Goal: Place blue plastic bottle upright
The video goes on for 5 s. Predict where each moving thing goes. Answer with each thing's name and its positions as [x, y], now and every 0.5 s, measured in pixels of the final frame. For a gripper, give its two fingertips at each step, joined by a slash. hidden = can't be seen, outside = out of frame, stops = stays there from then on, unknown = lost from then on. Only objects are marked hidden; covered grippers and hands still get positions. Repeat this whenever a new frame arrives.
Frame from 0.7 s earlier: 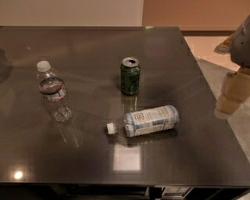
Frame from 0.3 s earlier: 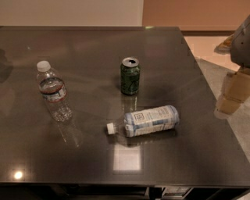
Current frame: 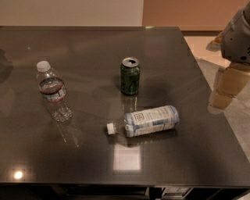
blue-labeled plastic bottle: [145, 121] [145, 121] [145, 121] [145, 121] [145, 121] [145, 121] [146, 121] [148, 117] [152, 110] [153, 104] [144, 101]
robot gripper: [214, 111]/[208, 48] [192, 115]/[179, 54] [174, 129]/[156, 67] [161, 146]/[139, 83] [152, 158]/[130, 97] [148, 154]/[129, 102] [145, 142]/[132, 106] [144, 130]/[137, 105] [146, 120]/[142, 96] [144, 113]/[142, 90] [136, 110]/[136, 86]

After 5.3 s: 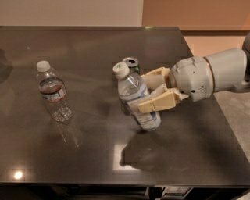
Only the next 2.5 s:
blue-labeled plastic bottle: [138, 98] [137, 96] [139, 98] [142, 101] stops
robot gripper: [131, 107]/[133, 84] [133, 105]/[136, 83] [135, 107]/[139, 86] [137, 109]/[142, 90] stops

